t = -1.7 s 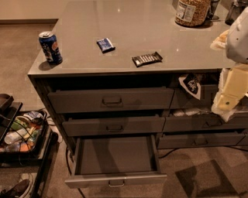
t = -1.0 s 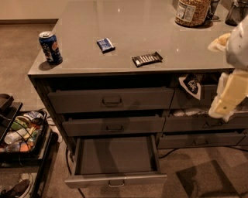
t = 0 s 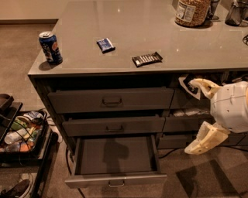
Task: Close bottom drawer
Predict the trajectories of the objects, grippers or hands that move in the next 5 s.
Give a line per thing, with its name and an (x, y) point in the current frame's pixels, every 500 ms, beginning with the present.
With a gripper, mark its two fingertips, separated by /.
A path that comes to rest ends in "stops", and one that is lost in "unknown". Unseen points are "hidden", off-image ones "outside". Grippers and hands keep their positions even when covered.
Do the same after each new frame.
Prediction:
white robot gripper with yellow fingers: (191, 82)/(187, 151) (180, 95)/(177, 160) (169, 107)/(166, 168) (151, 132)/(147, 188) (143, 145)/(139, 196) (138, 152)/(136, 196) (129, 159)/(136, 196) (122, 166)/(131, 196) (124, 174)/(131, 196) (127, 175)/(133, 196) (128, 172)/(134, 196)

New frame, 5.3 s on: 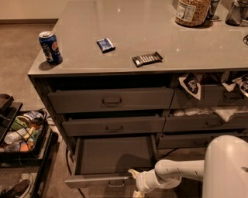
dark gray drawer with metal handle: (116, 161) (116, 161) (116, 161) (116, 161) (116, 161) (116, 161) (116, 161) (116, 160) (116, 155) (115, 151) (115, 151)
white robot gripper with yellow fingers: (129, 171)/(134, 196) (131, 170)/(134, 196) (129, 172)/(132, 196) (129, 182)/(129, 191) (129, 186)/(129, 189) (131, 188)/(131, 191) (131, 188)/(131, 190) (130, 184)/(130, 187) (128, 178)/(128, 180) (127, 172)/(127, 175) (126, 171)/(126, 173)

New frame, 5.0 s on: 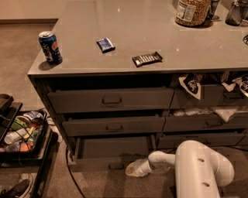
dark gray drawer with metal handle: (115, 151) (115, 148) (115, 146) (115, 142) (115, 139) stops
white robot gripper with yellow fingers: (126, 171)/(126, 173) (126, 166)/(126, 168) (127, 160)/(127, 162) (126, 154)/(126, 157) (124, 149)/(124, 151) (123, 149)/(123, 151) (122, 148)/(122, 151) (125, 151)/(125, 153) (133, 151)/(133, 154) (144, 150)/(144, 152) (155, 145)/(155, 147)

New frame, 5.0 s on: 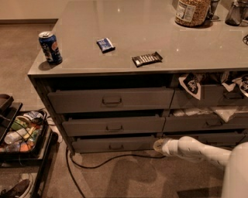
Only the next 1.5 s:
white robot gripper with yellow fingers: (155, 145)/(155, 147) (156, 151)/(155, 154) (158, 157)/(158, 160) (158, 160)/(158, 163)

